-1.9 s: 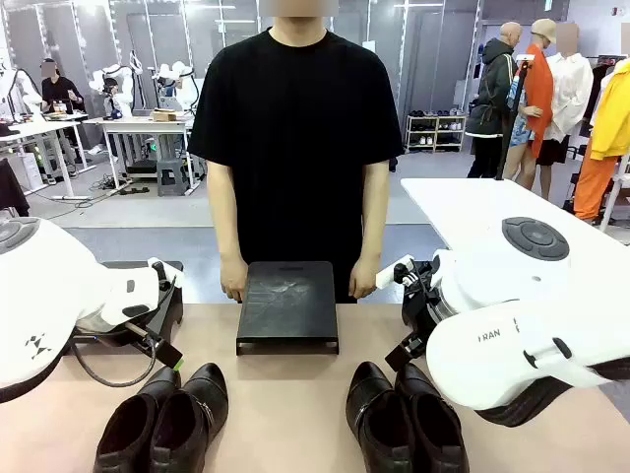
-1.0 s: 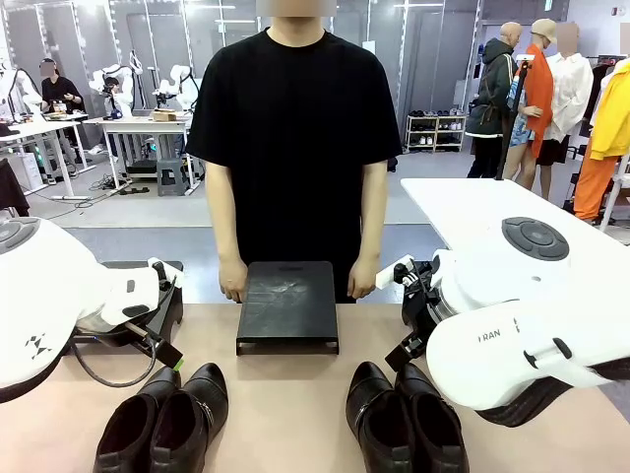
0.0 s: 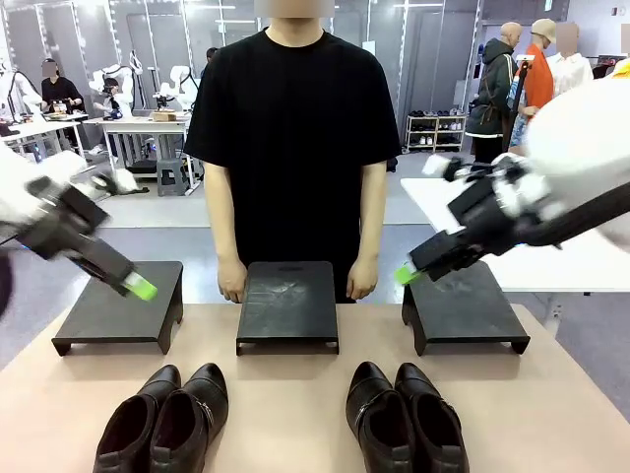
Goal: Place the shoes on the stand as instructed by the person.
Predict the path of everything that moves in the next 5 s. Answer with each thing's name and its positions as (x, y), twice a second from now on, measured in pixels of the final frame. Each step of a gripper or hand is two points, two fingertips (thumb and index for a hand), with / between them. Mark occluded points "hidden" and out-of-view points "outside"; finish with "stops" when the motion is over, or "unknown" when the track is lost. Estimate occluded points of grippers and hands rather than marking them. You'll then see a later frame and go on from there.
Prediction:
hand on the left: (243, 296)/(238, 302) (243, 296)/(238, 302) (243, 296)/(238, 302) (243, 296)/(238, 302) (244, 296)/(238, 302) (242, 297)/(236, 303) (228, 296)/(222, 303) (217, 295)/(212, 303) (228, 295)/(222, 303) (246, 294)/(241, 300) (251, 291)/(245, 297)
hand on the right: (348, 294)/(354, 299) (348, 294)/(354, 298) (348, 294)/(354, 298) (348, 294)/(354, 298) (344, 285)/(351, 288) (392, 171)/(401, 171) (395, 173)/(415, 180) (375, 222)/(402, 236) (379, 219)/(406, 235) stops
robot's left gripper: (157, 301)/(138, 295) outside outside outside stops
robot's right gripper: (426, 278)/(396, 281) (548, 271)/(542, 243) outside outside outside outside outside outside outside outside outside/(628, 231)

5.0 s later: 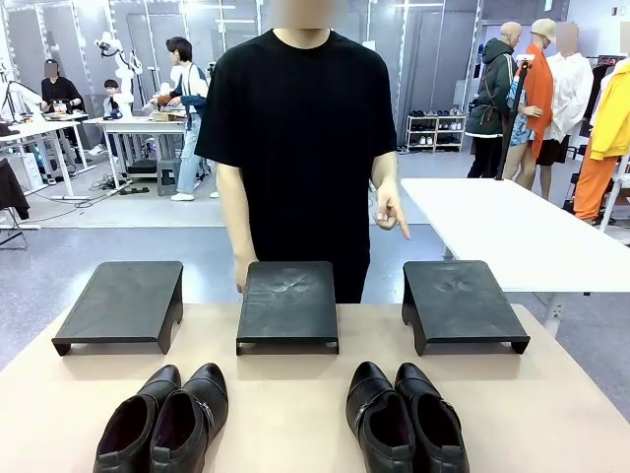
pair of black dress shoes: (408, 426) (408, 426) (408, 426) (408, 426) (408, 426) (408, 426) (408, 426) (408, 426) (408, 425) (408, 423) (434, 369)
robot's right gripper: outside/(628, 231) (536, 304)/(502, 274) (490, 352)/(441, 333) (468, 376)/(415, 362) (453, 407)/(398, 397) (440, 424)/(386, 418) (436, 432)/(382, 429) (417, 449)/(401, 450) (416, 452)/(405, 452) (414, 448)/(409, 448) (434, 392)/(429, 392)

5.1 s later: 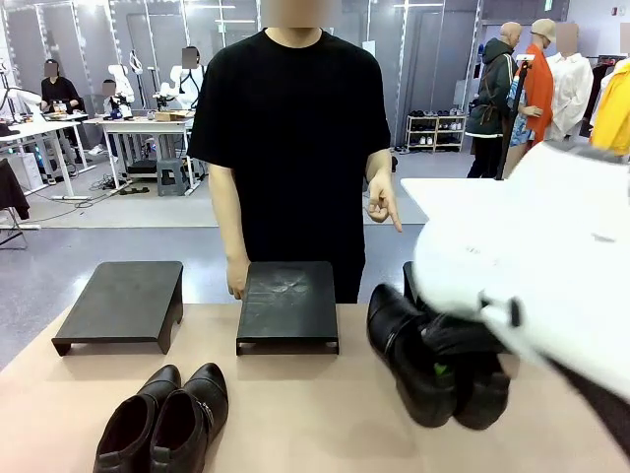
pair of black dress shoes: (440, 356) (479, 328) (484, 333) (501, 307) (515, 271) (490, 265) (476, 266) (466, 269) (460, 279) (458, 283) (459, 285)
hand on the right: (374, 211)/(401, 232) (372, 204)/(400, 224) (373, 202)/(401, 222) (371, 201)/(399, 221) (369, 200)/(399, 219) (370, 198)/(400, 218) (370, 198)/(401, 218) (371, 199)/(402, 219) stops
robot's right gripper: (443, 378)/(438, 377) (488, 345)/(483, 345) (490, 354)/(485, 354) (517, 317)/(512, 317) (524, 281)/(520, 281) (500, 276)/(495, 276) (485, 279)/(481, 280) (474, 280)/(470, 280) (466, 291)/(463, 291) stops

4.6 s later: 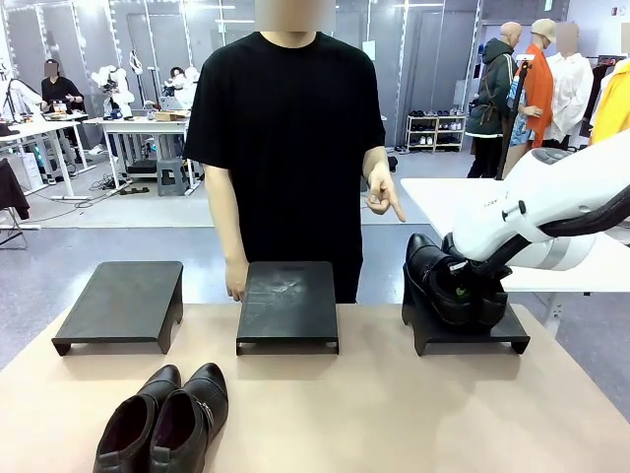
hand on the left: (243, 295)/(237, 301) (244, 295)/(238, 301) (244, 295)/(238, 301) (244, 295)/(238, 301) (243, 295)/(238, 301) (243, 295)/(238, 301) (244, 293)/(239, 299) (248, 288)/(242, 294) (251, 282)/(245, 289) (261, 278)/(256, 285) (240, 254)/(234, 263)
hand on the right: (373, 201)/(405, 222) (374, 201)/(405, 222) (374, 202)/(405, 222) (375, 220)/(400, 235) (373, 263)/(383, 267) (372, 280)/(378, 282) (371, 288)/(377, 291) (374, 289)/(380, 292) (376, 290)/(382, 293) (387, 292)/(393, 297) (374, 294)/(380, 299)
robot's right gripper: (465, 294)/(461, 294) (470, 294)/(458, 294) (487, 288)/(452, 287) (484, 284)/(447, 282) (484, 284)/(447, 283) (484, 284)/(447, 283) (485, 269)/(447, 265) (539, 272)/(501, 255) outside outside outside

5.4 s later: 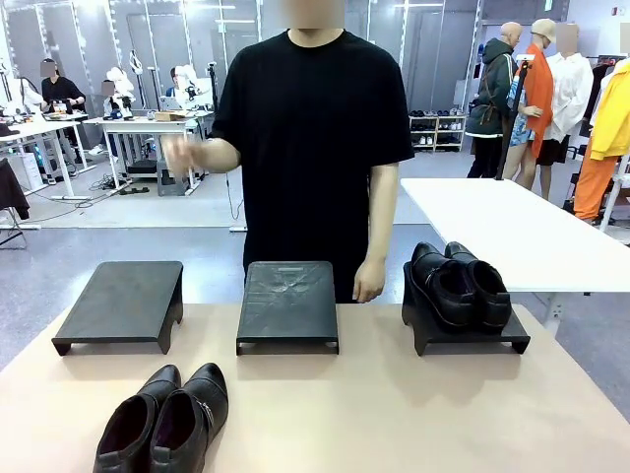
pair of black dress shoes: (161, 427) (161, 427) (161, 427) (161, 427) (161, 427) (161, 427) (161, 427) (161, 427) (161, 427) (161, 427) (154, 409)
hand on the left: (181, 164)/(172, 179) (151, 207)/(134, 217) (159, 239)/(143, 256) (162, 238)/(146, 255) (181, 235)/(164, 251) (194, 232)/(176, 247) (187, 230)/(167, 244) (183, 228)/(163, 242) (182, 228)/(162, 243) stops
hand on the right: (354, 298)/(361, 302) (336, 294)/(343, 299) (335, 289)/(341, 294) (333, 295)/(339, 300) (352, 295)/(357, 300) (367, 296)/(372, 301) (369, 296)/(374, 301) (366, 298)/(372, 303) (363, 299)/(369, 304) stops
robot's left gripper: outside (1, 237)/(10, 272) (107, 324)/(77, 344) (122, 369)/(81, 375) (123, 370)/(81, 375) (156, 385)/(106, 390) (174, 413)/(117, 419) (174, 416)/(117, 420) (180, 426)/(125, 432) (162, 447)/(145, 449) (161, 450)/(150, 451)

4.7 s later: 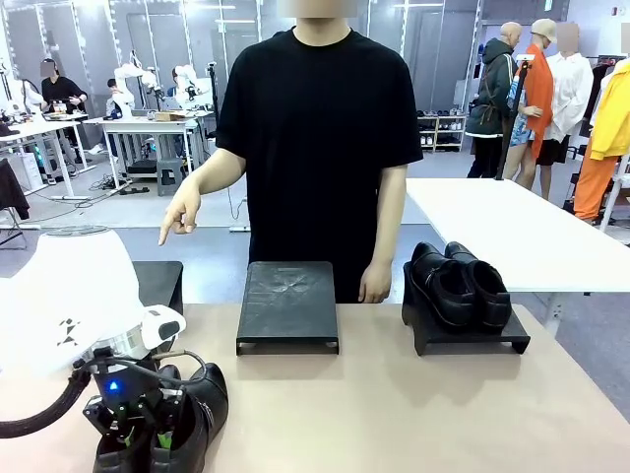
pair of black dress shoes: (161, 427) (149, 398) (136, 369) (117, 327) (105, 292) (108, 283) (107, 280) (104, 277) (116, 276) (119, 283) (121, 287)
hand on the left: (180, 231)/(159, 245) (180, 231)/(159, 246) (180, 232)/(159, 247) (179, 231)/(158, 246) (179, 227)/(157, 237) (180, 221)/(157, 232) (181, 218)/(159, 230) (183, 217)/(161, 229) (183, 217)/(160, 228) (178, 219)/(154, 230) (173, 220)/(148, 232)
robot's left gripper: (163, 449)/(145, 450) (158, 450)/(153, 451) (157, 424)/(152, 424) (111, 337)/(107, 337) (96, 297)/(92, 297) (101, 287)/(97, 287) (101, 297)/(97, 297) (97, 286)/(93, 285) (108, 285)/(104, 285) (113, 293)/(110, 293) (117, 296)/(108, 295)

